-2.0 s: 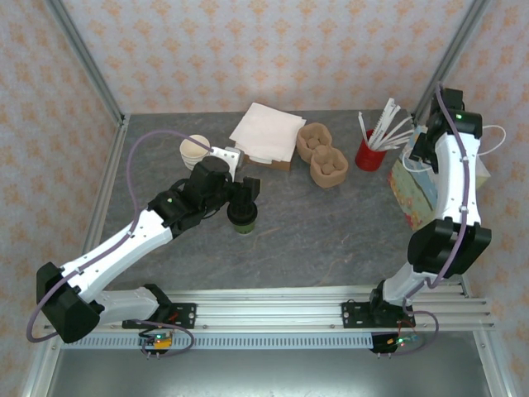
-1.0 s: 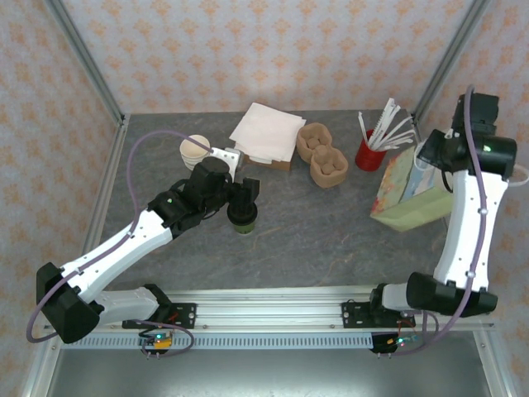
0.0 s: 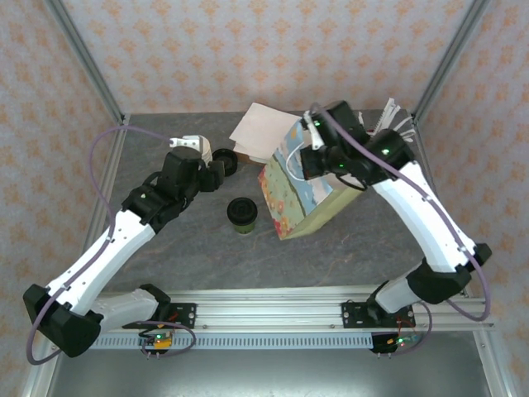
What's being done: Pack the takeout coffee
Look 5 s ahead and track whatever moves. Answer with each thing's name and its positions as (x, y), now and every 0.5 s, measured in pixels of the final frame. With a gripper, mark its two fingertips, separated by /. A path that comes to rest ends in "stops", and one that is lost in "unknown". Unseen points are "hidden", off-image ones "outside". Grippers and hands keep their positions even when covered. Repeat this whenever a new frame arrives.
patterned paper bag with white handles: (309, 178) (294, 193) stops
robot's left gripper: (192, 165)/(216, 165) (187, 169)/(212, 168) (186, 171)/(211, 170) (206, 163)/(230, 165) (211, 160)/(235, 161) (204, 158)/(229, 159) stops
robot's right gripper: (307, 159)/(307, 159) (278, 174)/(279, 174) (264, 179)/(283, 171) (325, 135)/(352, 134) (347, 140)/(368, 145) (322, 146)/(337, 147) (315, 144)/(329, 144) (315, 149)/(328, 148) stops

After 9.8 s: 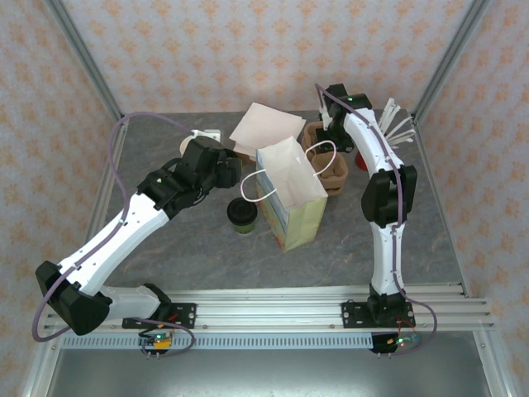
brown pulp cup carrier: (326, 156) (325, 160) (325, 163) (324, 162) (325, 155) (342, 138) (337, 130) (308, 141) (290, 153) (290, 156) (292, 159)
robot's left gripper: (210, 163)/(234, 164) (210, 163)/(235, 164) (210, 163)/(235, 164) (210, 163)/(235, 164) (210, 163)/(235, 164) (212, 164)/(236, 165) (208, 162)/(233, 163) (221, 168)/(243, 169) (238, 180)/(254, 181) (244, 176)/(262, 176) (253, 176)/(269, 173)
robot's right gripper: (321, 153)/(330, 152) (319, 154)/(330, 153) (318, 161)/(331, 160) (319, 160)/(328, 160) (320, 154)/(329, 153) (335, 142)/(344, 141) (345, 125)/(357, 124) (297, 148)/(308, 144) (287, 158)/(297, 155) (288, 160)/(297, 158) (289, 166)/(298, 163)

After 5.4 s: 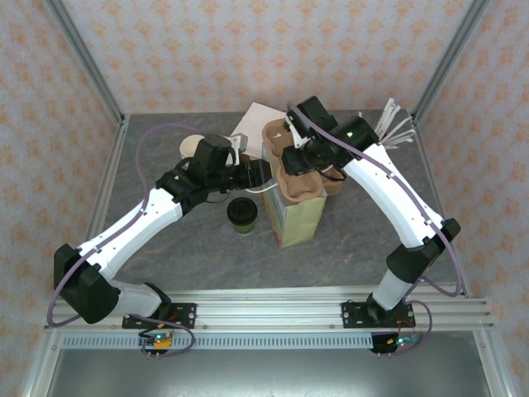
patterned paper bag with white handles: (294, 194) (294, 194) (294, 194) (294, 195) (295, 197) (298, 200) (301, 205) (303, 208) (305, 211) (308, 214) (308, 214)
brown pulp cup carrier: (293, 161) (295, 164) (296, 167) (297, 172) (297, 176) (299, 181) (303, 185) (305, 187) (307, 192) (310, 200) (310, 198)
robot's left gripper: (254, 174)/(271, 171) (252, 173)/(270, 169) (249, 171)/(267, 168) (243, 168)/(263, 167) (245, 167)/(266, 166) (244, 163)/(265, 163) (240, 162)/(262, 163) (246, 160)/(267, 161) (251, 160)/(271, 161) (248, 158)/(269, 159) (247, 157)/(268, 159)
robot's right gripper: (289, 165)/(299, 162) (289, 169)/(298, 167) (291, 170)/(300, 168) (293, 176)/(302, 174) (293, 183)/(302, 181) (293, 187)/(302, 185) (300, 191)/(309, 189) (302, 191)/(311, 188) (305, 201)/(314, 199) (306, 205)/(315, 202) (305, 200)/(314, 197)

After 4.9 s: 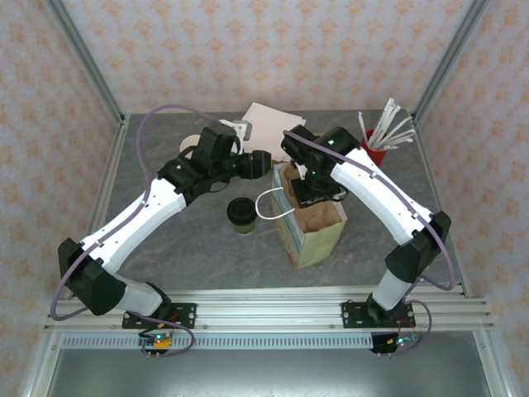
brown pulp cup carrier: (310, 199) (310, 193) (310, 193) (312, 193) (315, 200) (316, 203) (317, 204) (317, 205) (317, 208) (315, 212) (314, 218)
robot's left gripper: (248, 157)/(268, 159) (248, 158)/(268, 160) (251, 159)/(271, 161) (258, 161)/(277, 164) (258, 161)/(277, 164) (258, 161)/(277, 164) (254, 159)/(275, 162) (253, 157)/(274, 160) (248, 155)/(270, 158) (247, 156)/(269, 159) (244, 157)/(266, 160)
robot's right gripper: (306, 204)/(315, 201) (307, 197)/(316, 194) (308, 196)/(317, 193) (309, 196)/(318, 193) (314, 206)/(323, 204) (313, 207)/(322, 204) (311, 207)/(319, 205) (314, 210)/(322, 207) (313, 213)/(321, 211) (312, 217)/(320, 214) (310, 222)/(317, 220)

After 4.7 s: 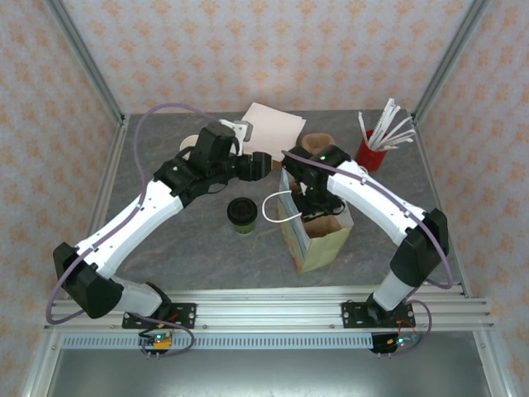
patterned paper bag with white handles: (315, 218) (315, 217) (316, 214) (315, 211) (313, 207) (316, 205) stops
robot's left gripper: (247, 157)/(268, 160) (244, 157)/(266, 160) (244, 158)/(266, 161) (243, 159)/(264, 162) (239, 158)/(262, 161) (238, 159)/(260, 163) (237, 161)/(259, 164) (234, 159)/(256, 162) (226, 158)/(249, 160) (172, 167)/(195, 161) (146, 187)/(167, 176)
robot's right gripper: (311, 218)/(319, 216) (309, 225)/(317, 223) (306, 230)/(314, 228) (306, 231)/(318, 228) (299, 217)/(317, 211) (304, 209)/(325, 203) (307, 197)/(328, 191) (306, 191)/(327, 185) (309, 176)/(332, 171) (240, 181)/(261, 168) (225, 212)/(247, 196)

